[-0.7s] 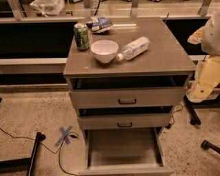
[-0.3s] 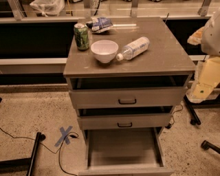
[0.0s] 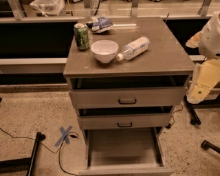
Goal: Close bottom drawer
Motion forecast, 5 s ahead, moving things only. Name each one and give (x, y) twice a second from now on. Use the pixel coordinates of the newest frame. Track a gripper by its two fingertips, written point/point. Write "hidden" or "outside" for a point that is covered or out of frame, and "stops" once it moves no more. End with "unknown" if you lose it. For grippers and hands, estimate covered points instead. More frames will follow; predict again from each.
white gripper with yellow fingers: (186, 45)/(190, 101) (182, 81)/(191, 129) (177, 97)/(190, 141) (183, 108)/(191, 148) (183, 115)/(189, 154) (180, 121)/(184, 158) (177, 126)/(180, 163) (163, 136)/(164, 173) (163, 137)/(164, 174) (156, 144)/(155, 175) (150, 155)/(149, 170)

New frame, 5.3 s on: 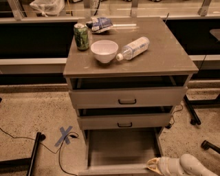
grey drawer with black handle: (124, 152) (124, 152) (124, 152) (124, 152) (124, 152) (124, 152) (124, 152) (124, 149) (124, 145) (123, 143) (123, 138)
white gripper with yellow fingers: (147, 163)/(147, 167) (149, 167)/(149, 170) (150, 171)/(150, 174) (151, 175)/(151, 175) outside outside (141, 175)/(141, 175) (139, 169)/(139, 171) (137, 163)/(138, 165) (137, 159)/(137, 161) (137, 153)/(137, 155)

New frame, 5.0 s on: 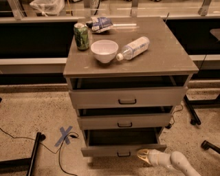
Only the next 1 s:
grey drawer with black handle: (123, 138) (123, 135) (122, 131)
white gripper with yellow fingers: (137, 153)/(137, 155) (135, 144)/(135, 146) (133, 138)/(134, 140)

